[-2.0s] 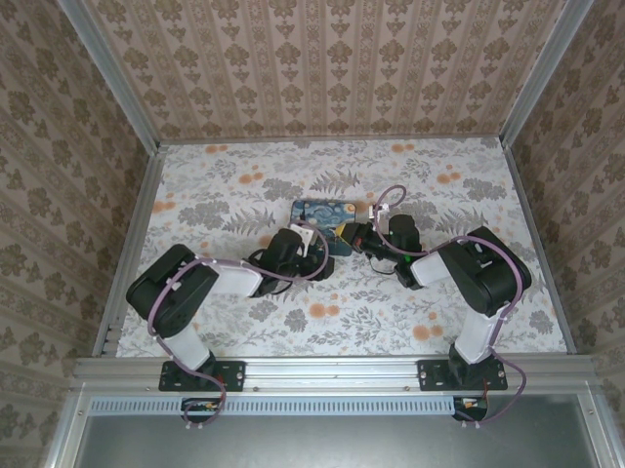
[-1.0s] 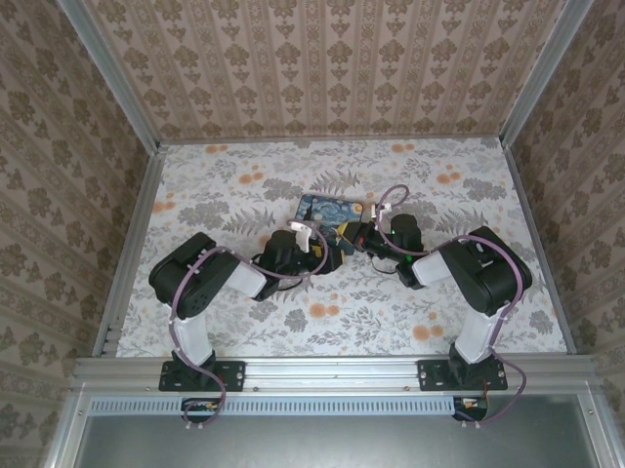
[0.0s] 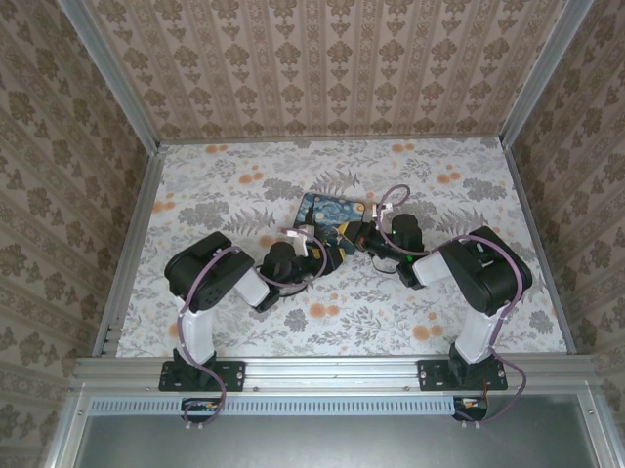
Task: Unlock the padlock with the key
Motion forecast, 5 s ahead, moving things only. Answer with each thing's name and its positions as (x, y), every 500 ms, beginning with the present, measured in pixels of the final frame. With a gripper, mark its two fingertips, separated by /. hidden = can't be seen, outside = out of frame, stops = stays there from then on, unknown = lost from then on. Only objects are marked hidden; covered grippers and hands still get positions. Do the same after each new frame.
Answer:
robot's right gripper: (341, 228)/(341, 229) (341, 228)/(341, 229) (341, 228)/(341, 228) (342, 228)/(342, 228) (348, 233)/(348, 233) (354, 260)/(354, 260) (353, 263)/(353, 264) (350, 256)/(350, 256) (348, 252)/(348, 252) stops

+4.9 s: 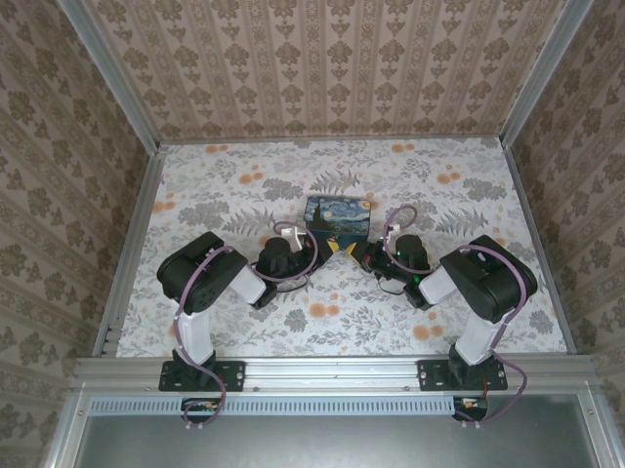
robot's left gripper: (335, 248)/(335, 248) (336, 248)/(336, 248) (339, 242)/(339, 242) (339, 239)/(339, 239) stops
robot's right gripper: (347, 249)/(348, 249) (348, 248)/(348, 249) (350, 242)/(350, 242) (350, 238)/(350, 238) (350, 235)/(350, 236) (352, 232)/(352, 232) stops

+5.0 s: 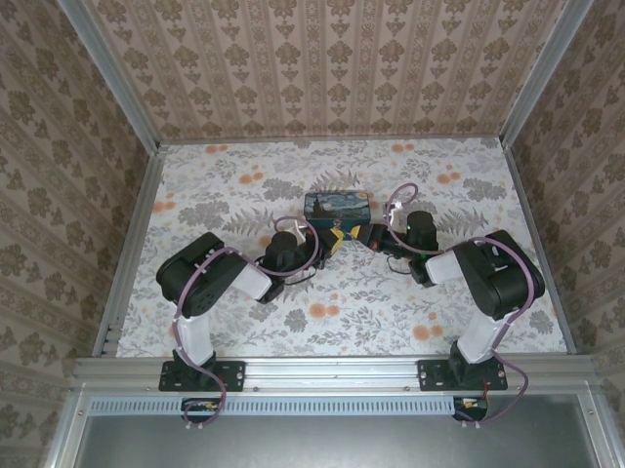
robot's left gripper: (342, 237)/(342, 237) (343, 235)/(343, 235) (343, 235)/(343, 235) (341, 232)/(341, 232) (340, 237)/(340, 237) (344, 244)/(344, 244) (339, 250)/(339, 250) stops
robot's right gripper: (352, 231)/(352, 231) (352, 228)/(352, 228) (351, 228)/(352, 228) (346, 225)/(346, 225) (346, 230)/(346, 231) (344, 237)/(352, 246) (355, 252)/(367, 255) (342, 258)/(354, 254) (343, 259)/(353, 254) (344, 257)/(352, 253) (344, 254)/(350, 249)

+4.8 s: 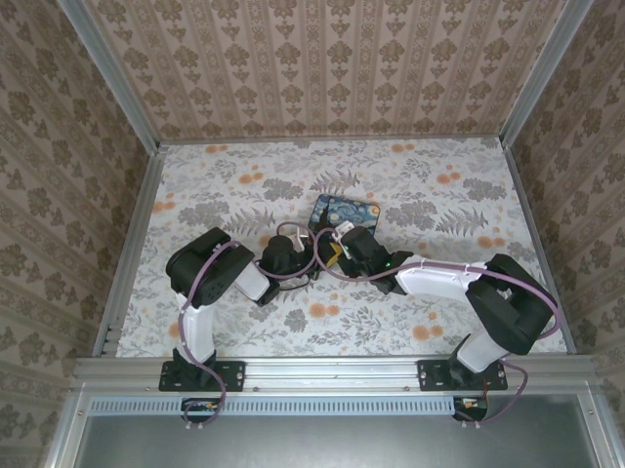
Starry Night tin box: (343, 224) (340, 223) (339, 223) (339, 223) (339, 225) (339, 225) (337, 224) (336, 224) (337, 225) (335, 220) (332, 213)
robot's left gripper: (339, 251)/(339, 251) (336, 251)/(336, 251) (335, 249)/(335, 249) (337, 250)/(337, 250) (337, 252)/(337, 252) (337, 252)/(337, 252) (336, 250)/(336, 250) (334, 249)/(334, 249) (335, 252)/(335, 252) (330, 262)/(334, 253) (314, 243)/(323, 233)
robot's right gripper: (345, 255)/(351, 250) (342, 253)/(346, 250) (342, 251)/(343, 250) (343, 249)/(347, 248) (348, 252)/(356, 248) (348, 264)/(355, 259) (344, 256)/(349, 252) (344, 252)/(344, 251) (342, 255)/(353, 252) (346, 246)/(357, 247) (343, 227)/(354, 229)

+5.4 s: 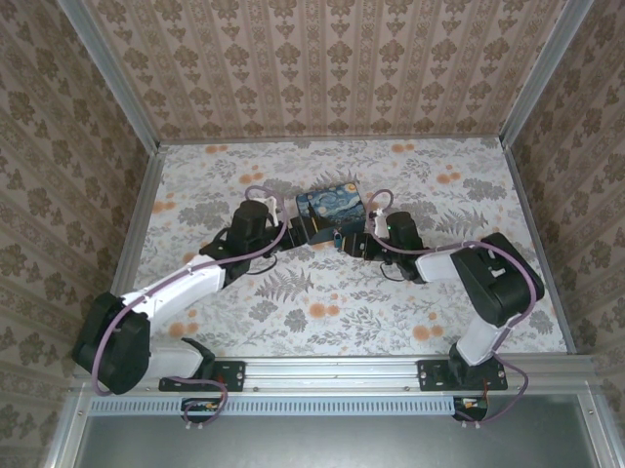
Starry Night tin box: (332, 213) (332, 213) (330, 212) (327, 212) (325, 212) (324, 212) (323, 212) (323, 212) (323, 212) (321, 212) (318, 214)
robot's left gripper: (296, 231)/(314, 226) (293, 242)/(311, 236) (293, 242)/(311, 236) (293, 243)/(311, 237) (292, 249)/(310, 243) (293, 253)/(311, 246) (294, 252)/(311, 245) (295, 251)/(312, 244) (296, 250)/(312, 243) (296, 251)/(313, 244) (304, 255)/(318, 250)
robot's right gripper: (343, 242)/(354, 243) (334, 240)/(343, 240) (333, 240)/(338, 240) (329, 240)/(334, 240) (329, 238)/(330, 238) (330, 239)/(332, 239) (330, 242)/(341, 243) (322, 241)/(335, 240) (321, 238)/(329, 238) (324, 239)/(324, 239) (323, 242)/(324, 242)

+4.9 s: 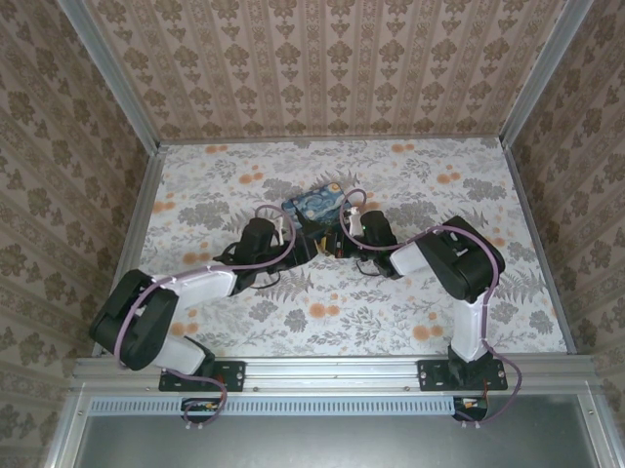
robot's left gripper: (302, 254)/(316, 248) (309, 258)/(320, 254) (316, 255)/(323, 251) (319, 251)/(324, 248) (321, 247)/(322, 246) (322, 246)/(322, 246) (320, 251)/(320, 251) (313, 257)/(324, 255) (318, 256)/(326, 252) stops

